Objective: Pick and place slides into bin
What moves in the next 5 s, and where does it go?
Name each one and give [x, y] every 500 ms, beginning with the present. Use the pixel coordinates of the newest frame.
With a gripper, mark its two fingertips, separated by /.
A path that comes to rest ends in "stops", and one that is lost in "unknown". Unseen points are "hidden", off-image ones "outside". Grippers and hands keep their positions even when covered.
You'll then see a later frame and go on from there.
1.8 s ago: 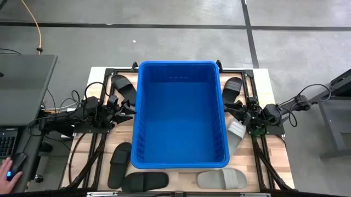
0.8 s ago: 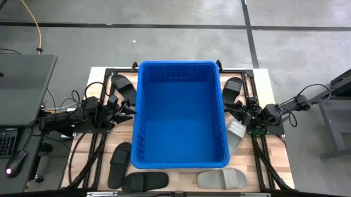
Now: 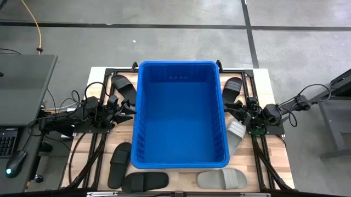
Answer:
robot's left gripper: [136, 114]/[133, 118] [135, 110]/[130, 111] [135, 105]/[131, 104] [119, 97]/[111, 96] [114, 102]/[108, 104] [111, 122]/[109, 125] [103, 109]/[99, 112] [107, 105]/[101, 108] [49, 81]/[35, 86] [91, 95]/[80, 98] [119, 122]/[117, 125]
robot's right gripper: [226, 109]/[224, 104] [232, 93]/[229, 96] [234, 90]/[230, 94] [233, 91]/[229, 96] [232, 93]/[228, 97] [231, 95]/[227, 98] [230, 95]/[226, 98] [230, 95]/[226, 99] [229, 96]/[226, 99] [228, 97]/[225, 100] [227, 98]/[225, 101]

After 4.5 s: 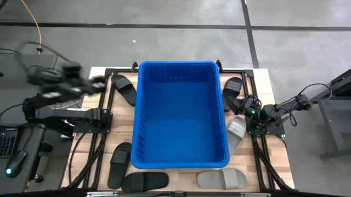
robot's left gripper: [91, 95]/[80, 98] [119, 122]/[117, 125] [114, 115]/[114, 120] [118, 112]/[121, 115] [122, 122]/[126, 123] [121, 134]/[122, 137] [124, 138]/[124, 142] [122, 146]/[121, 150] [118, 165]/[116, 170] [121, 167]/[121, 173] [120, 158]/[121, 169]
robot's right gripper: [228, 97]/[225, 100] [227, 98]/[225, 101] [227, 99]/[225, 101] [227, 99]/[225, 101] [226, 101]/[224, 103] [224, 103]/[223, 105] [224, 105]/[223, 106] [223, 105]/[222, 107] [223, 106]/[222, 107] [222, 112]/[220, 113] [220, 114]/[220, 115]

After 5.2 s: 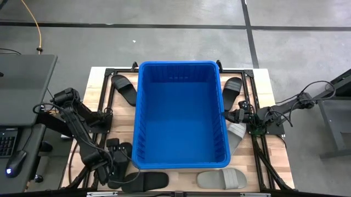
black slide sandal: [120, 165] [120, 165] [118, 161] [117, 161] [114, 170] [109, 179] [111, 187] [121, 188] [133, 174] [146, 160] [165, 142]
robot's left gripper: [120, 155]/[120, 167] [118, 163]/[117, 173] [120, 156]/[120, 165] [119, 153]/[120, 159] [115, 160]/[115, 161] [109, 166]/[109, 166] [113, 176]/[113, 176] [124, 172]/[124, 172] [138, 159]/[138, 159] [150, 139]/[150, 139] [170, 123]/[170, 123]
robot's right gripper: [220, 114]/[219, 115] [220, 114]/[219, 115] [220, 113]/[219, 115] [220, 113]/[219, 114] [220, 113]/[220, 114] [220, 113]/[220, 114] [220, 113]/[219, 114] [223, 119]/[220, 122] [235, 142]/[238, 144] [255, 119]/[252, 126] [222, 121]/[224, 124]

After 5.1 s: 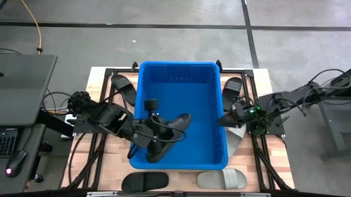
black slide sandal: [168, 138] [173, 144] [173, 146] [172, 142] [182, 121] [187, 103] [183, 95] [172, 84] [172, 88] stops
robot's left gripper: [172, 123]/[172, 123] [176, 131]/[176, 131] [178, 132]/[178, 132] [177, 131]/[177, 132] [158, 113]/[160, 121] [147, 86]/[154, 96] [133, 87]/[139, 93] [122, 85]/[120, 90] [115, 84]/[112, 89] stops
robot's right gripper: [216, 121]/[217, 125] [200, 125]/[202, 130] [190, 125]/[191, 130] [190, 126]/[190, 126] [202, 112]/[202, 112] [204, 98]/[204, 98] [201, 89]/[201, 89] [188, 82]/[188, 82] [180, 81]/[180, 81] stops

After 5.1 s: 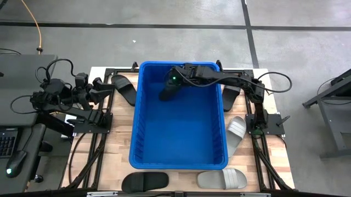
robot's left gripper: [115, 86]/[112, 91] [115, 86]/[112, 91] [115, 86]/[112, 91] [115, 86]/[112, 91] [116, 87]/[113, 92] [116, 86]/[113, 92] [117, 95]/[113, 100] [115, 115]/[108, 118] [120, 120]/[107, 124] [156, 159]/[146, 169] [138, 196]/outside
robot's right gripper: [182, 81]/[182, 81] [185, 92]/[186, 92] [184, 92]/[187, 92] [184, 91]/[191, 90] [178, 96]/[186, 94] [166, 115]/[172, 110] [170, 132]/[175, 125] [179, 139]/[186, 132] [183, 136]/[190, 128] [202, 164]/[205, 152] [214, 156]/[219, 144]

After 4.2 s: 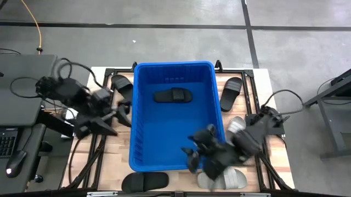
black slide sandal: [145, 182] [145, 182] [145, 182] [145, 182] [145, 182] [145, 182] [145, 182] [146, 182] [150, 181] [150, 186] [148, 191]
robot's left gripper: [132, 127]/[119, 136] [156, 177]/[149, 187] [128, 196]/outside [130, 187]/[131, 195] [132, 196]/outside [127, 194]/outside [128, 188]/[135, 191] [132, 188]/[138, 190] [142, 187]/[145, 188] outside outside
robot's right gripper: [182, 148]/[188, 139] [211, 162]/[215, 149] [211, 149]/[216, 139] [207, 148]/[212, 137] [207, 149]/[212, 137] [207, 148]/[212, 137] [207, 148]/[212, 137] [206, 149]/[212, 137] [205, 146]/[210, 135] [203, 144]/[209, 133] [201, 142]/[207, 131]

